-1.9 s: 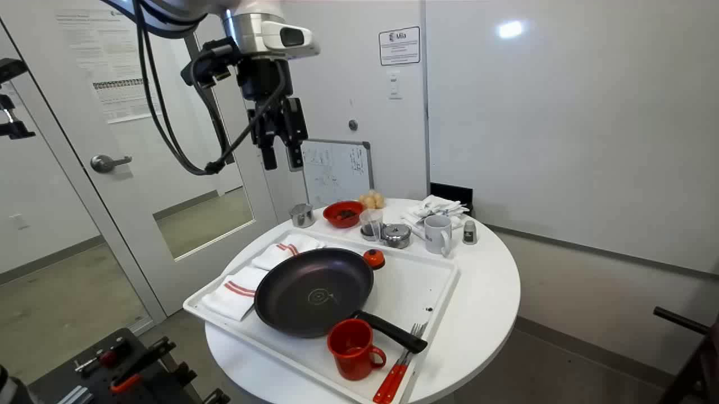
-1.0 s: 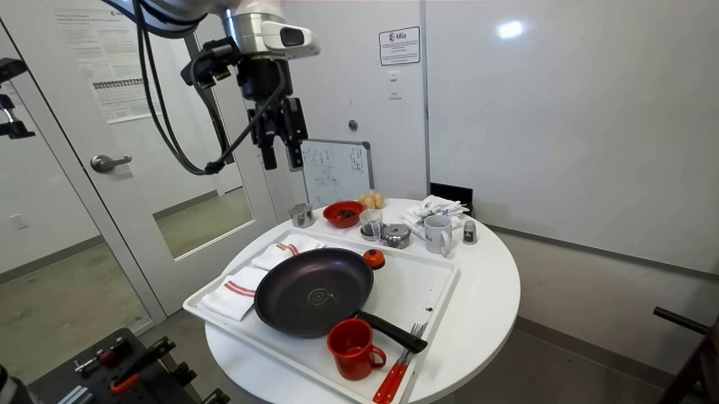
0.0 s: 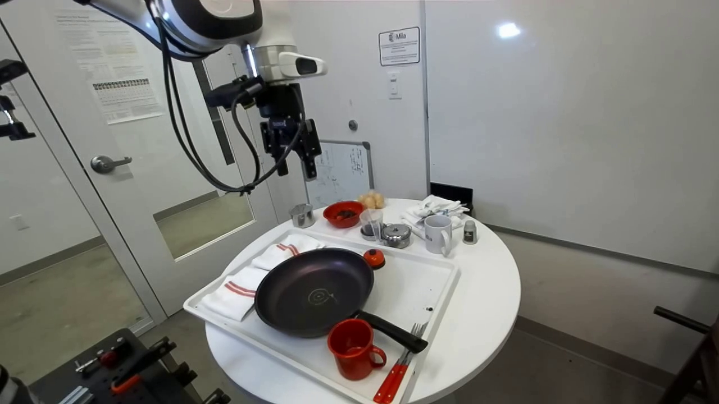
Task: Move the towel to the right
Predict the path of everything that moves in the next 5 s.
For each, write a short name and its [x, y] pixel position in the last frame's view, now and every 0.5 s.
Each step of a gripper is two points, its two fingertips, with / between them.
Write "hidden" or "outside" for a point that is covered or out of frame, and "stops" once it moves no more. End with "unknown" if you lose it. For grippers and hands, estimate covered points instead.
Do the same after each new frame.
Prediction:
gripper: [313, 180]/[287, 176] [300, 186]/[274, 181] [284, 195]/[256, 190] [279, 215]/[252, 211] [280, 223]/[253, 220] [281, 224]/[255, 221] [284, 229]/[258, 226] [293, 234]/[268, 230] [294, 243]/[270, 239] [295, 252]/[271, 247] [298, 257]/[274, 254]

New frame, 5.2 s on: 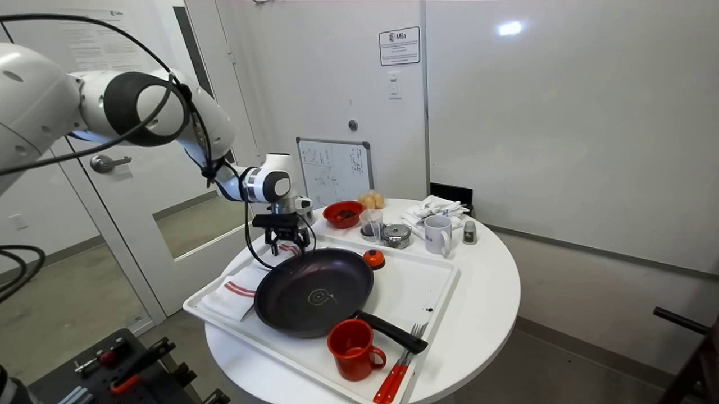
white towel with red stripes: [286, 252] [287, 252] [288, 251] [288, 248] [295, 226] [309, 210] [323, 220] [327, 231] [330, 241] stops
gripper: [302, 258]/[278, 257] [300, 258]/[282, 258] [294, 257]/[289, 257] [293, 251]/[289, 251] [291, 225]/[286, 225] [306, 209]/[302, 208] [317, 225]/[313, 223] [309, 231]/[306, 228] [322, 246]/[318, 242] [329, 244]/[326, 240] [329, 242]/[326, 238]

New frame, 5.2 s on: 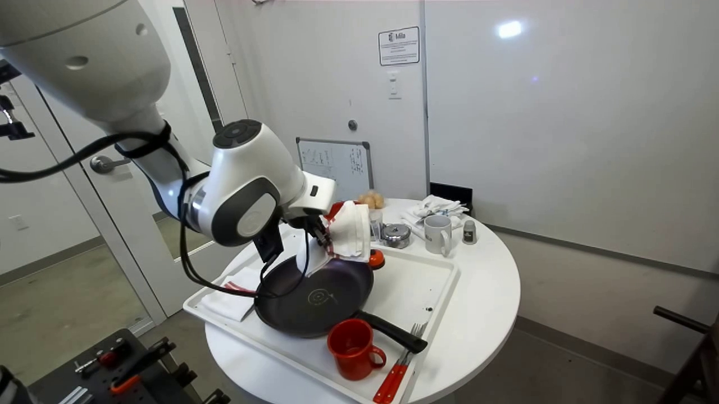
white towel with red stripes: [335, 238] [353, 230] [382, 234] [400, 236] [405, 237] [411, 243] [418, 249] [420, 256] [420, 264] [420, 271] [421, 278]
gripper: [328, 242]/[325, 237] [345, 236]/[342, 231] [378, 237]/[375, 233] [390, 243]/[386, 240] [396, 242]/[392, 240] [402, 247]/[398, 246] [411, 254]/[408, 252] [413, 261]/[409, 259] [412, 269]/[409, 266] [413, 276]/[410, 273] [419, 279]/[407, 271]

